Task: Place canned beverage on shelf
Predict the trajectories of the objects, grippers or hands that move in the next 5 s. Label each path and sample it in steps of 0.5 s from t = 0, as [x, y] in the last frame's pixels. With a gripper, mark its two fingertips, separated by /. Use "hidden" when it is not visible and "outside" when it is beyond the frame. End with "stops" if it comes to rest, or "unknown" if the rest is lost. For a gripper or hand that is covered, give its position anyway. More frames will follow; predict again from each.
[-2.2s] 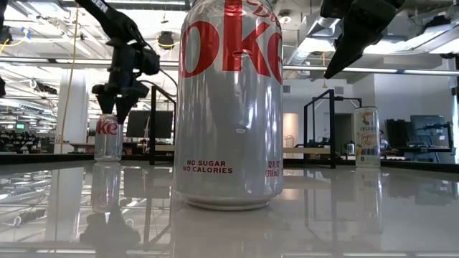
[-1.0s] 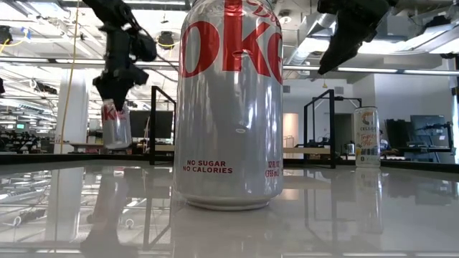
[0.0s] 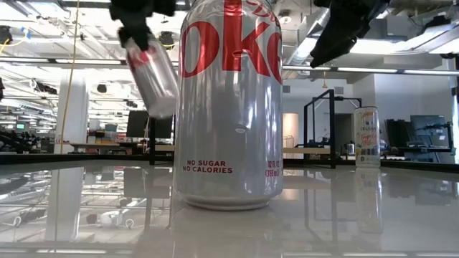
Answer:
silver Diet Coke can: [153, 77] [155, 94] [158, 112] [161, 130] [161, 130] [161, 130] [161, 130] [161, 130] [161, 130] [161, 130] [168, 130]
robot's left gripper: [150, 68]/[149, 53] [170, 102]/[165, 95] [172, 100]/[166, 91] [167, 96]/[161, 87] [146, 80]/[139, 78] [133, 121]/[132, 116] [132, 131]/[138, 132] [135, 129]/[140, 129] [138, 128]/[138, 128] [155, 138]/[155, 138] [158, 146]/[158, 146]
robot's right gripper: [309, 55]/[310, 67] [275, 65]/[273, 75] [272, 69]/[268, 79] [265, 69]/[263, 80] [213, 51]/[220, 67] [193, 47]/[204, 67] [179, 55]/[190, 73] [179, 62]/[183, 78] [167, 98]/[167, 98] [168, 100]/[169, 100] [188, 123]/[188, 124]

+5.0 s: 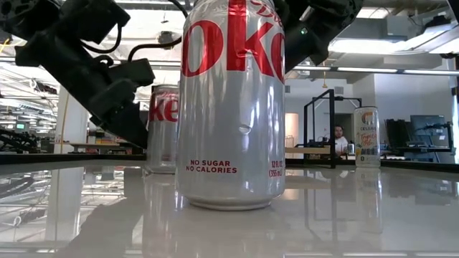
silver Diet Coke can: [168, 130] [171, 130] [175, 130] [179, 130] [179, 130] [179, 130] [179, 130] [179, 130] [185, 125] [194, 118] hidden
robot's left gripper: [158, 146]/[158, 146] [157, 144]/[157, 144] [152, 121]/[152, 121] [136, 55]/[136, 55] [99, 27]/[99, 27] [97, 13]/[97, 13] [97, 12]/[97, 12] [97, 15]/[97, 15] [97, 18]/[97, 18] stops
robot's right gripper: [188, 123]/[188, 124] [223, 121]/[223, 121] [227, 89]/[228, 90] [209, 69]/[210, 70] [194, 45]/[205, 62] [184, 53]/[199, 72] [167, 71]/[185, 85] [164, 93]/[183, 102] [168, 96]/[185, 103] [196, 70]/[207, 76] [215, 83]/[222, 88]

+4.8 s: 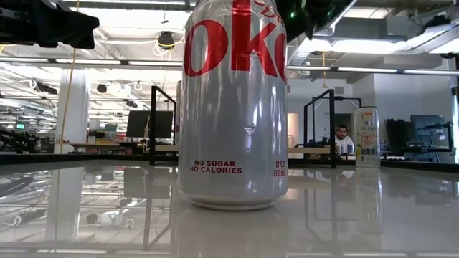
robot's right gripper: [209, 73]/[217, 79] [224, 86]/[231, 92] [221, 97]/[228, 103] [222, 95]/[229, 101] [233, 64]/[238, 73] [241, 87]/[241, 87] [233, 107]/[233, 107] [230, 107]/[230, 107] [225, 124]/[225, 124] [232, 130]/[232, 130] [237, 132]/[237, 132]

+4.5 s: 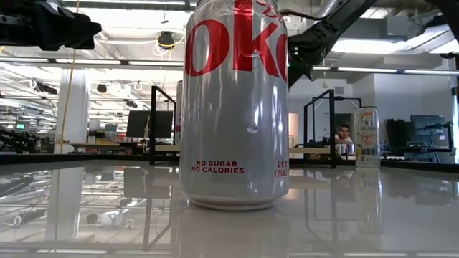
robot's left gripper: [98, 27]/[98, 27] [99, 27]/[99, 27] [99, 27]/[99, 27] [99, 25]/[99, 25] [99, 25]/[99, 25] [99, 25]/[99, 25] [99, 25]/[99, 25] [98, 21]/[98, 21] [98, 15]/[98, 15] [96, 14]/[96, 14] [96, 19]/[96, 19]
robot's right gripper: [232, 130]/[232, 130] [237, 132]/[237, 132] [240, 130]/[240, 130] [227, 121]/[228, 121] [226, 119]/[226, 119] [227, 118]/[228, 118] [216, 78]/[216, 79] outside outside outside outside/[234, 8]

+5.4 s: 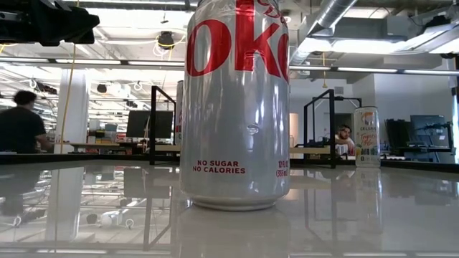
dented silver Diet Coke can: [235, 99] [239, 101] [242, 102] [236, 107] [217, 115] [226, 112] [227, 112] [228, 114] [228, 118] stops
robot's right gripper: outside/[236, 19] outside/[246, 43] [222, 54]/[236, 93] [212, 70]/[221, 81] [208, 102]/[213, 104] [221, 100]/[226, 105] [221, 100]/[226, 104] [223, 108]/[228, 112] [222, 108]/[228, 112] [217, 103]/[224, 107] [220, 67]/[226, 76]

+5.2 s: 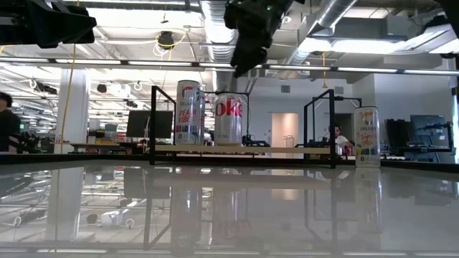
blue Red Bull can: hidden hidden hidden hidden hidden hidden hidden hidden hidden [391, 86] [285, 86]
robot's left gripper: [93, 21]/[93, 21] [88, 18]/[88, 18] [88, 15]/[88, 15] [84, 11]/[84, 11] [84, 11]/[84, 11] [84, 17]/[84, 17] stops
robot's right gripper: [232, 64]/[235, 76] [292, 20]/[291, 23] [438, 21]/[438, 24] [433, 32]/[437, 34] [420, 35]/[423, 37] outside outside outside outside [378, 56]/[400, 61] [282, 69]/[294, 72]

